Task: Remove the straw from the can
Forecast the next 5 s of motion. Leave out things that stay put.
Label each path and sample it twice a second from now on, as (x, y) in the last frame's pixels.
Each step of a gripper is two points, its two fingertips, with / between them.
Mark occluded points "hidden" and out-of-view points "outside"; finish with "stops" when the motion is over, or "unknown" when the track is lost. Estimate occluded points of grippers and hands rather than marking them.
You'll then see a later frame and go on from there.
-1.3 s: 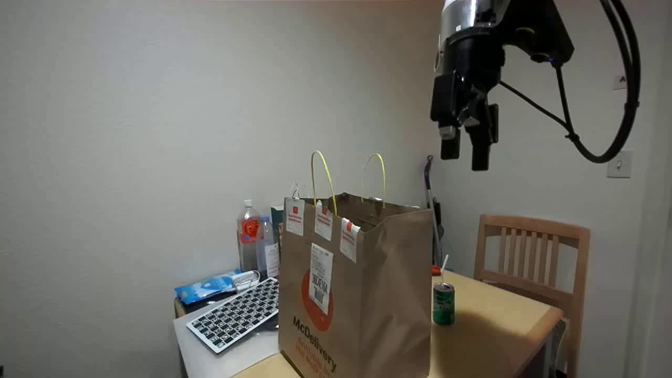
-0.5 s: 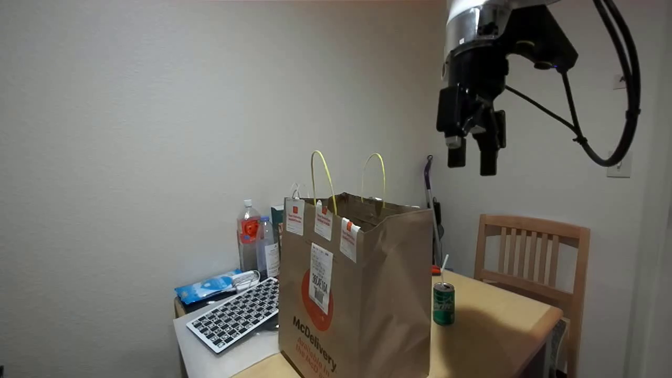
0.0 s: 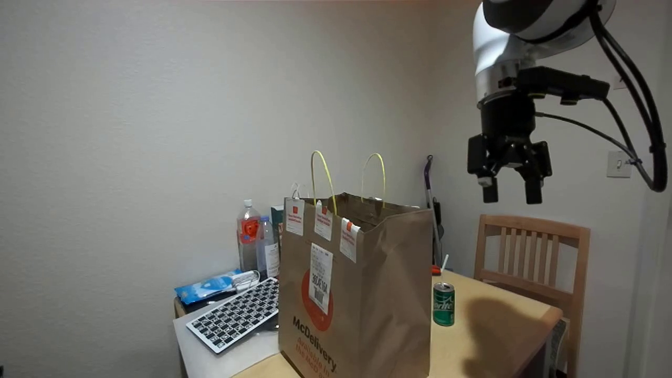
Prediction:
gripper: (533, 203)/(493, 203) (540, 209)/(498, 209) (525, 230)/(483, 229) (520, 249)/(479, 249) (516, 249)/(476, 249) (499, 261)/(464, 263) (494, 262)/(460, 265) (465, 252)/(434, 253) (462, 252)/(432, 254) (465, 261)/(434, 262) (461, 263)/(434, 264)

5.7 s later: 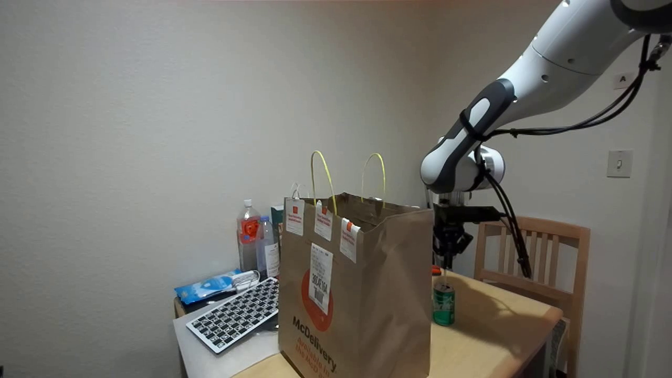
white straw: (444, 285) (444, 285) (444, 285) (444, 285) (444, 285) (444, 285) (444, 285) (442, 281) (439, 276) (436, 270) (435, 261)
gripper: (449, 267)/(444, 268) (446, 267)/(446, 267) (450, 267)/(441, 268) (456, 265)/(435, 266) (461, 261)/(432, 262) (459, 261)/(432, 262) (452, 265)/(439, 266) (446, 267)/(445, 267) (444, 264)/(444, 264) (438, 246)/(437, 246) (436, 234)/(436, 234)

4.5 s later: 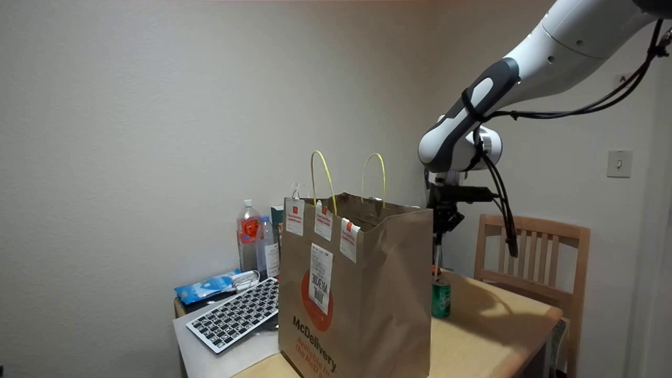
white straw: (436, 270) (434, 261) (433, 250) (431, 237) (426, 218) (419, 193) (411, 168) (404, 146) (395, 133) (376, 123) (359, 123)
gripper: (437, 245)/(437, 245) (436, 233)/(436, 233) (439, 224)/(438, 224) (436, 204)/(436, 204) (436, 205)/(435, 205) (425, 160)/(424, 160) (420, 136)/(419, 136) (410, 122)/(409, 122) (411, 113)/(410, 113) (390, 95)/(389, 95) (363, 88)/(363, 88)

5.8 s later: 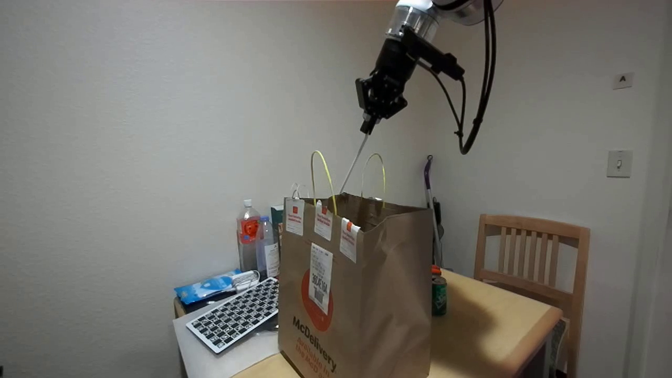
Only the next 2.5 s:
white straw: (354, 163) (358, 177) (360, 185) hidden hidden hidden
gripper: (366, 133)/(365, 132) (364, 136)/(364, 135) (371, 158)/(370, 158) (378, 160)/(372, 160) (387, 158)/(366, 157) (392, 154)/(362, 152)

